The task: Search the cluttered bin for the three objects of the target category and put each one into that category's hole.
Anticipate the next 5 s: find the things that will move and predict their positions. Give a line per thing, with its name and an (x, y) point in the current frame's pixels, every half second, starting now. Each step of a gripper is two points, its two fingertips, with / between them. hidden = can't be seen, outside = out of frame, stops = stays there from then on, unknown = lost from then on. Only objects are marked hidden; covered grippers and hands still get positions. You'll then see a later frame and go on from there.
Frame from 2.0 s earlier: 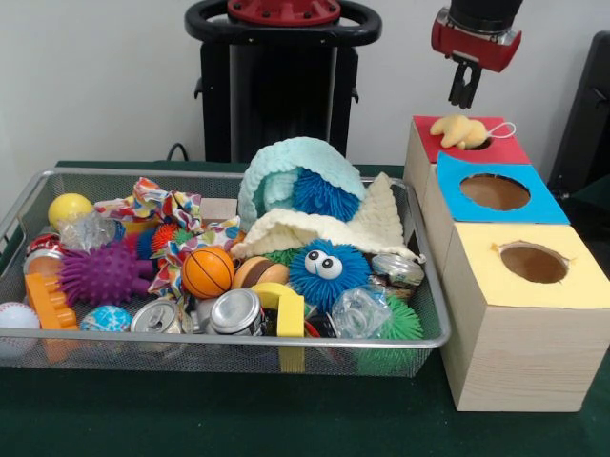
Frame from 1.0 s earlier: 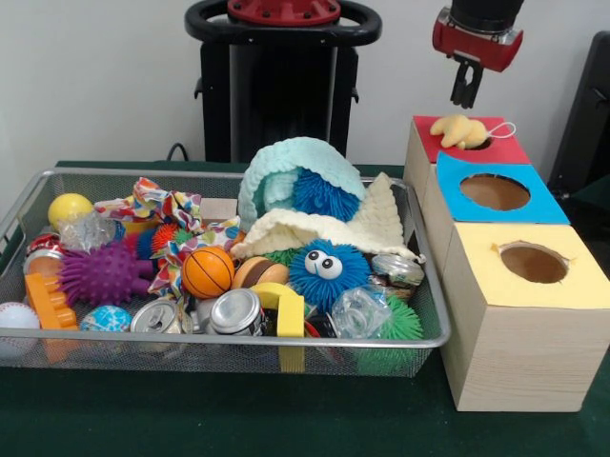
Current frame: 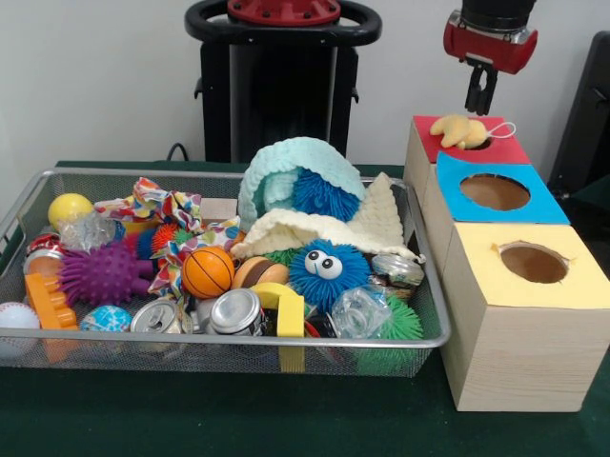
gripper: (469, 109)/(469, 109) (471, 112)/(471, 112) (472, 114)/(472, 114) (472, 118)/(472, 118) (470, 118)/(470, 118) (470, 123)/(470, 123) (465, 132)/(465, 132) (464, 139)/(464, 139) (464, 132)/(464, 132) (459, 111)/(459, 111) (458, 105)/(458, 105)

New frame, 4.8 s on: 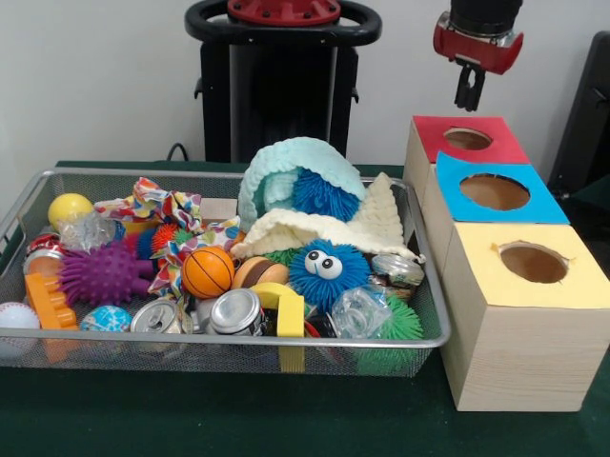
gripper: (459, 105)/(459, 105) (452, 105)/(452, 105) (398, 111)/(398, 111) (369, 105)/(369, 105) (362, 105)/(362, 105) (326, 114)/(326, 114) (283, 137)/(283, 137) (265, 177)/(265, 177) (282, 198)/(282, 198) (272, 185)/(268, 185) (251, 174)/(216, 172)

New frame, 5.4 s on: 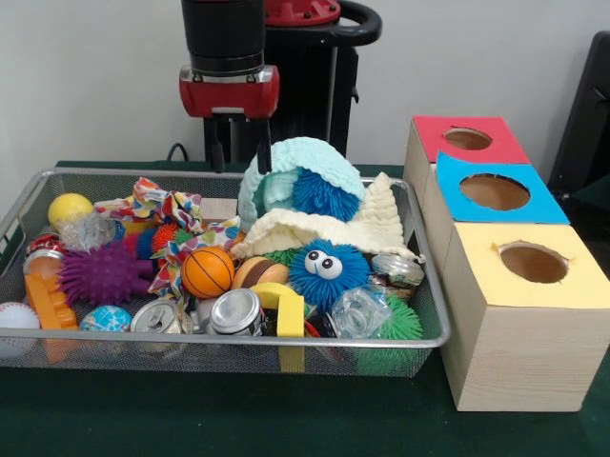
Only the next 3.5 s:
gripper: (256, 170)/(221, 170) (258, 181)/(224, 183) (238, 189)/(205, 192) (205, 190)/(173, 193) (185, 198)/(152, 201) (177, 214)/(141, 220) (168, 229)/(131, 236) (153, 235)/(115, 242)

